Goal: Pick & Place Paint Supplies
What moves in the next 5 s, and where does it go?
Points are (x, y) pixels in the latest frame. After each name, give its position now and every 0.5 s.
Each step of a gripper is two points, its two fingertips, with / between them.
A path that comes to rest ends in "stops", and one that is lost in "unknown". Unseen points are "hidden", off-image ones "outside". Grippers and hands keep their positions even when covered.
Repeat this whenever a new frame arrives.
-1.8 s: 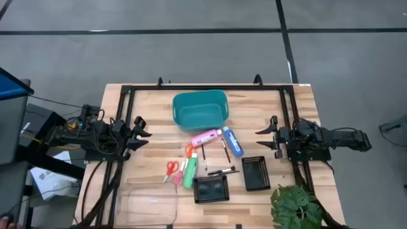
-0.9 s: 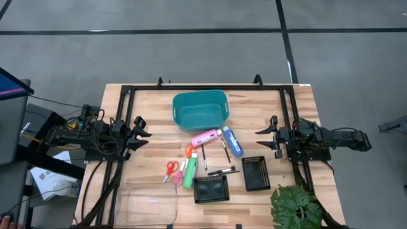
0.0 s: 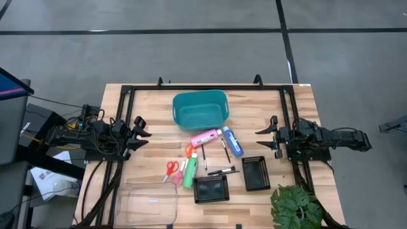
robot's left gripper: (151, 136)/(149, 141) (151, 136)/(149, 141) (151, 136)/(149, 141) (151, 136)/(149, 141) (151, 135)/(148, 141) (156, 137)/(153, 143) (165, 141)/(163, 146) (165, 141)/(164, 146) (165, 139)/(164, 147) (165, 142)/(163, 150) (165, 143)/(162, 152)
robot's right gripper: (256, 142)/(255, 134) (256, 142)/(255, 134) (256, 142)/(255, 134) (256, 141)/(255, 134) (257, 140)/(256, 133) (260, 136)/(258, 130) (256, 133)/(256, 128) (252, 133)/(252, 125) (236, 136)/(239, 127) (232, 144)/(238, 135) (231, 144)/(237, 136)

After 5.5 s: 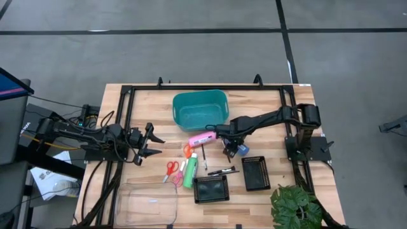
blue paint bottle: (234, 144) (237, 145) (215, 135) (206, 122) (203, 116) (203, 113) (201, 112) (200, 112) (200, 111) (198, 109) (193, 106)
robot's left gripper: (165, 143)/(162, 152) (165, 144)/(162, 151) (164, 142)/(161, 149) (174, 117)/(173, 127) (193, 107)/(191, 119) (201, 104)/(199, 115) (204, 105)/(203, 114) (204, 104)/(202, 113) (205, 104)/(204, 112) (201, 97)/(201, 105) (197, 97)/(198, 105)
robot's right gripper: (233, 149)/(237, 143) (233, 151)/(236, 146) (213, 141)/(215, 136) (202, 124)/(203, 118) (200, 121)/(200, 114) (199, 118)/(199, 112) (198, 118)/(198, 112) (195, 119)/(195, 112) (197, 124)/(197, 113) (204, 120)/(205, 110) (208, 118)/(207, 107)

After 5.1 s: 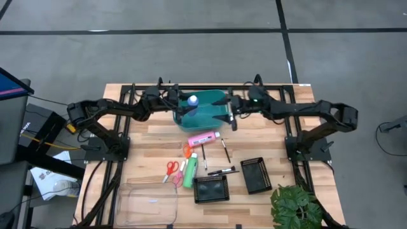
blue paint bottle: (192, 106) (188, 105) (190, 106) (192, 109) (189, 114) stops
robot's left gripper: (196, 98)/(197, 105) (192, 97)/(194, 103) (193, 98)/(196, 104) (195, 100)/(198, 107) (195, 102)/(198, 109) (196, 102)/(198, 109) (192, 96)/(194, 104) (187, 132)/(188, 140) (186, 149)/(188, 154) (190, 163)/(193, 171) (186, 161)/(192, 169)
robot's right gripper: (212, 117)/(211, 106) (228, 113)/(229, 101) (228, 114)/(229, 103) (228, 114)/(229, 103) (228, 115)/(229, 103) (228, 115)/(228, 104) (226, 120)/(226, 108) (221, 132)/(221, 120) (214, 143)/(214, 132) (223, 146)/(223, 135) (227, 146)/(228, 134)

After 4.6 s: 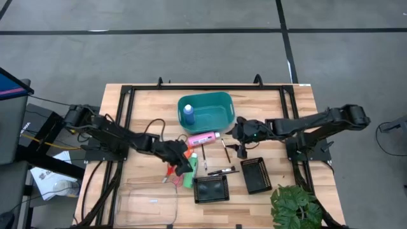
green paint bottle: (190, 171) (190, 171) (189, 167) (187, 163) (187, 155) (187, 141) (188, 130) (188, 129) (189, 129) (192, 129) (195, 129)
red scissors: (171, 170) (171, 170) (166, 165) (160, 161) (157, 158) stops
pink scissors: (179, 176) (179, 176) (173, 172) (167, 168) (164, 166) stops
robot's left gripper: (189, 163)/(193, 170) (187, 162)/(193, 169) (187, 162)/(192, 170) (189, 161)/(191, 167) (197, 147)/(198, 154) (193, 128)/(194, 134) (193, 123)/(194, 129) (193, 122)/(194, 129) (193, 121)/(195, 128) (202, 123)/(203, 129) (203, 123)/(204, 130)
robot's right gripper: (225, 146)/(226, 135) (227, 146)/(228, 134) (227, 144)/(228, 133) (226, 144)/(228, 132) (217, 151)/(217, 138) (207, 136)/(206, 123) (200, 132)/(198, 120) (195, 132)/(193, 120) stops

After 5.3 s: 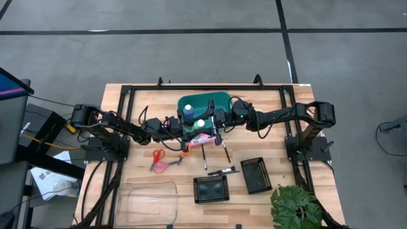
green paint bottle: (197, 129) (197, 129) (197, 129) (197, 130) (198, 123) (204, 109) (206, 104) (204, 107) stops
robot's left gripper: (203, 123)/(204, 131) (203, 123)/(204, 131) (203, 123)/(204, 131) (200, 126)/(201, 136) (183, 123)/(183, 134) (177, 126)/(178, 136) stops
robot's right gripper: (194, 130)/(192, 121) (194, 130)/(192, 121) (194, 130)/(192, 121) (194, 131)/(192, 122) (194, 125)/(193, 116) (198, 101)/(200, 94) (198, 100)/(201, 94) (197, 102)/(200, 96) (196, 104)/(200, 97) (194, 103)/(198, 94) (194, 111)/(195, 98)

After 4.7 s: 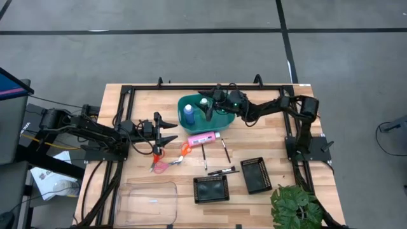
robot's left gripper: (178, 126)/(178, 136) (179, 127)/(179, 136) (194, 134)/(194, 143) (199, 136)/(201, 147) (198, 139)/(200, 151) (201, 141)/(203, 153) (199, 137)/(201, 149) (200, 146)/(201, 158) (204, 145)/(204, 157) (201, 138)/(202, 149) (200, 141)/(200, 153)
robot's right gripper: (193, 102)/(197, 93) (204, 119)/(205, 104) (229, 129)/(229, 115) (242, 131)/(242, 118) stops

